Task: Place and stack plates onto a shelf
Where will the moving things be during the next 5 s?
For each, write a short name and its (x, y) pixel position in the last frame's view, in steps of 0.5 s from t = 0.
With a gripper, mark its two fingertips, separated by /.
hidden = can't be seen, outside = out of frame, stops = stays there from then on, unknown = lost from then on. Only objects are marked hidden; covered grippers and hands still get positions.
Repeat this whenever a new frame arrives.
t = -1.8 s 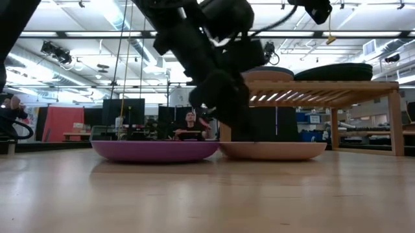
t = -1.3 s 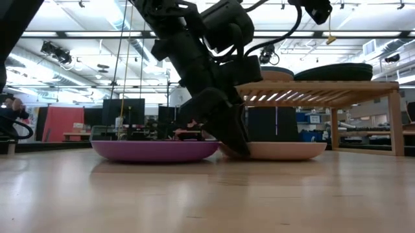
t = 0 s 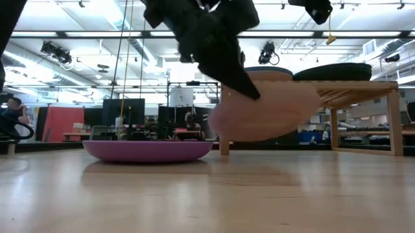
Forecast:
peach plate: (264, 111) (241, 81) (228, 19) (226, 4) (240, 28) (249, 48) (250, 58) (251, 60) (254, 66) (256, 71) (256, 71)
robot's left gripper: (257, 100)/(257, 99) (232, 56)/(231, 55) outside outside (235, 17)/(235, 17) (250, 45)/(251, 45) (250, 51)/(251, 51) (250, 51)/(251, 51) (250, 51)/(251, 51) (250, 50)/(251, 51) (253, 48)/(255, 46)

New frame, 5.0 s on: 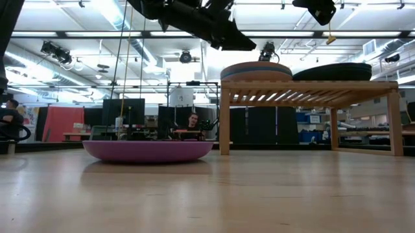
purple plate: (148, 151) (148, 151) (148, 151) (148, 151) (148, 151) (148, 151) (148, 150) (148, 150) (160, 133) (178, 106) (198, 67)
robot's left gripper: (253, 48)/(255, 46) (261, 25)/(263, 21) (239, 43)/(237, 35) (175, 90)/(170, 87) (164, 123)/(161, 123) (149, 149)/(148, 149) (146, 152)/(145, 151) (148, 150)/(148, 150) (163, 145)/(163, 145) (183, 127)/(183, 127) (202, 82)/(202, 82)

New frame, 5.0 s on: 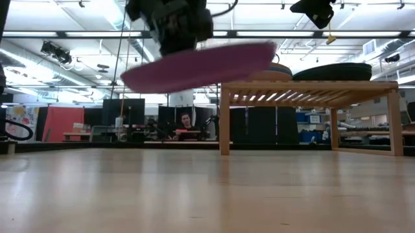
purple plate: (198, 67) (220, 29) (233, 31) (241, 28) (243, 24) (247, 35) (252, 52) (253, 59) (253, 64) stops
robot's left gripper: (202, 82)/(202, 82) (215, 50)/(215, 50) (218, 45)/(218, 45) (220, 39)/(220, 39) (220, 32)/(220, 32) (224, 45)/(224, 45) (228, 60)/(228, 60) (228, 62)/(229, 61) (228, 62)/(229, 61) (227, 63)/(231, 60) (225, 65)/(231, 60)

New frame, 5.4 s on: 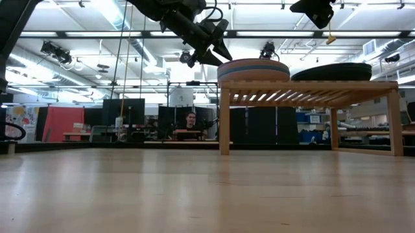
bright pink plate: hidden hidden hidden hidden hidden hidden hidden hidden hidden (399, 110) (361, 78)
robot's left gripper: (225, 65)/(231, 60) (225, 65)/(231, 59) (225, 65)/(231, 59) (225, 65)/(231, 59) (225, 65)/(231, 59) (225, 65)/(231, 59) (225, 66)/(231, 60) (225, 66)/(231, 60) (225, 63)/(231, 58) (212, 48)/(216, 43) (192, 38)/(193, 33)
robot's right gripper: outside/(292, 9) outside/(292, 9) outside/(312, 11) (410, 27)/(379, 57) outside outside outside outside outside (380, 125)/(380, 125) (334, 97)/(334, 98)

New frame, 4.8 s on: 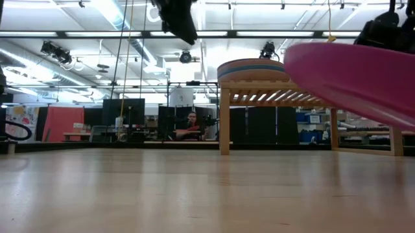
bright pink plate: (379, 86) (334, 66) (296, 44) (252, 38) (235, 49) (234, 44) (236, 28) (244, 1) (276, 0) hidden hidden
robot's left gripper: (194, 45)/(196, 41) (186, 32)/(187, 26) (162, 40)/(164, 38) (169, 50)/(173, 42) (179, 40)/(187, 33) (177, 40)/(187, 36) (178, 41)/(188, 37) (178, 41)/(188, 38) (178, 42)/(188, 38) (178, 42)/(187, 39) (178, 44)/(188, 42)
robot's right gripper: (344, 106)/(344, 107) (319, 83)/(319, 83) (306, 58)/(306, 58) (279, 35)/(279, 35) (266, 29)/(266, 29) (263, 24)/(263, 24) (264, 12)/(264, 12) outside outside outside outside

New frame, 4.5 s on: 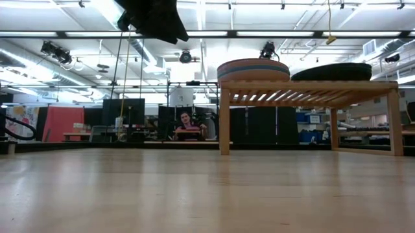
bright pink plate: hidden hidden hidden hidden hidden hidden hidden (256, 3) (286, 11) (316, 19) (324, 43)
robot's right gripper: outside outside outside outside outside outside outside outside outside (325, 14)/(325, 14) (331, 36)/(331, 36)

